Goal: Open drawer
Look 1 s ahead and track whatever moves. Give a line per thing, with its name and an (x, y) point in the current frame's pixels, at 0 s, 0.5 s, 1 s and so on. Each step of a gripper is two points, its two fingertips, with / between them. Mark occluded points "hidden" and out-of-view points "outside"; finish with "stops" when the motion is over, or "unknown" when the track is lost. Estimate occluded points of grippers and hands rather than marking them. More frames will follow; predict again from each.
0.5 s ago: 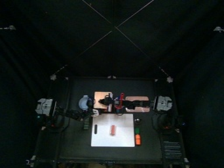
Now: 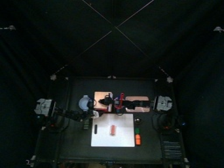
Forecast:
wooden drawer with red front: (103, 106) (103, 110) (103, 112)
left gripper: (103, 113)/(103, 114) (104, 117)/(104, 118) (104, 119)/(104, 120)

